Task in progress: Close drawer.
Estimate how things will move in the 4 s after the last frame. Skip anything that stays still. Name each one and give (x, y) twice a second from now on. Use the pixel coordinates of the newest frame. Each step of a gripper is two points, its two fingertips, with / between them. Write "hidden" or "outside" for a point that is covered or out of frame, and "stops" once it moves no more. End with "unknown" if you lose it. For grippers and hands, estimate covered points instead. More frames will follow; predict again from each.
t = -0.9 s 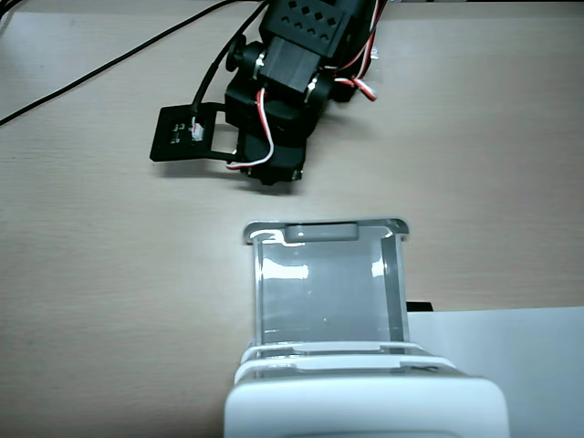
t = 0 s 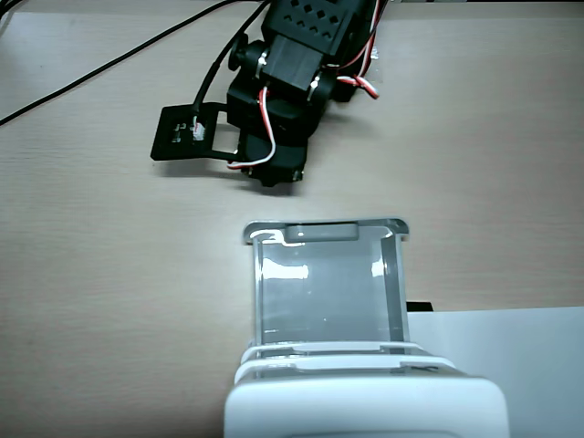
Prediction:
translucent gray plastic drawer: (328, 288) (328, 288) (328, 288) (329, 290) (332, 320) (337, 389) (337, 395) stops
gripper: (267, 182)/(267, 183) (273, 184)/(273, 185) (278, 191)/(278, 191) (287, 197)/(287, 197) (306, 245)/(306, 246) (313, 321)/(313, 322) (311, 334)/(311, 335) (300, 293)/(300, 294) (285, 232)/(285, 233)

